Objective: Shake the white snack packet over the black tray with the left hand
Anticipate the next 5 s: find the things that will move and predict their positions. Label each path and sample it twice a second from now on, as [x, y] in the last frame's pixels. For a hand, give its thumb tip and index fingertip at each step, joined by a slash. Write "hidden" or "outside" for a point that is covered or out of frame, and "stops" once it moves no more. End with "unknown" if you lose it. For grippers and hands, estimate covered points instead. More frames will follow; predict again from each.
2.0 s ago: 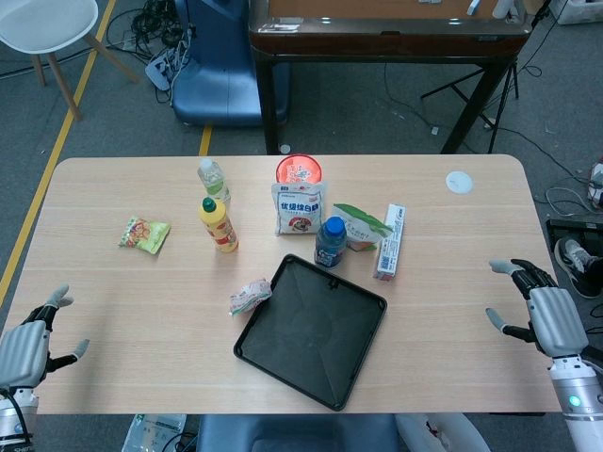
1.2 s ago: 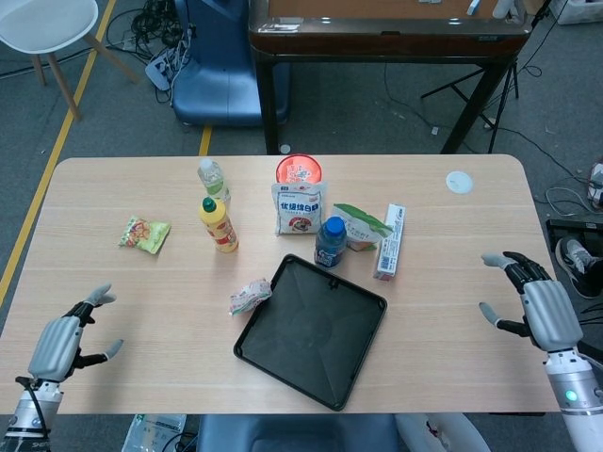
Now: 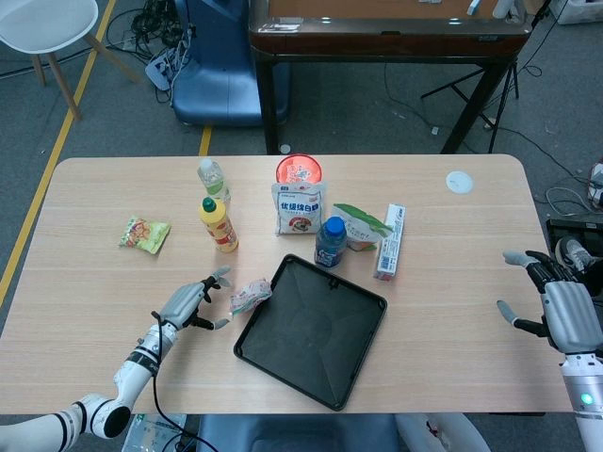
white snack packet: [251, 297] [251, 298] [251, 297] [251, 296] [249, 292] [237, 285] [230, 281] [235, 294] [248, 311] stops
left robot hand: [227, 321]/[229, 267] [244, 315]/[245, 265] [252, 311]/[252, 264] [256, 307]/[258, 266] [248, 304]/[258, 269] [236, 296]/[247, 266] [227, 294]/[241, 266] [232, 306]/[247, 277] [246, 318]/[260, 289] [252, 319]/[273, 293] [251, 316]/[276, 292]

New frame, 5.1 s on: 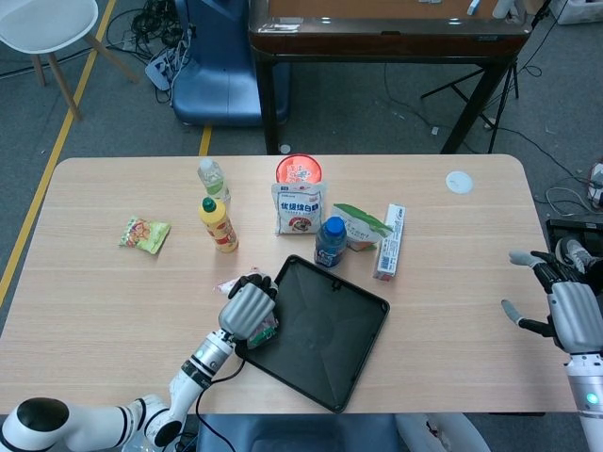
white snack packet: [251, 309] [251, 308] [253, 310] [256, 309] [249, 295] [234, 295] [229, 300] [235, 300] [239, 299] [243, 304] [242, 304]
left robot hand: [251, 315]/[276, 292] [251, 315]/[278, 293] [253, 318]/[278, 294] [252, 317]/[272, 285] [241, 308]/[257, 270] [231, 309]/[246, 273] [228, 310]/[245, 276] [232, 311]/[252, 269] [236, 313]/[250, 260] [241, 316]/[253, 266] [236, 314]/[245, 263]

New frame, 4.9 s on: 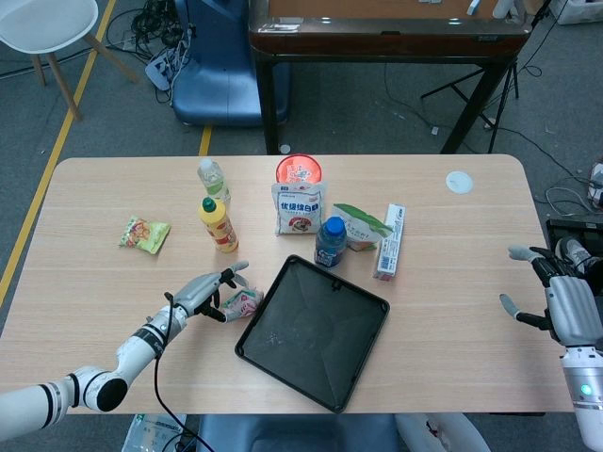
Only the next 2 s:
left robot hand: [238, 315]/[247, 264] [229, 314]/[239, 260] [198, 285]/[199, 227] [125, 278]/[111, 221] [86, 324]/[68, 270]
right robot hand: [501, 296]/[509, 249] [500, 295]/[507, 248] [497, 294]/[501, 247] [485, 296]/[486, 249] [464, 304]/[460, 258]

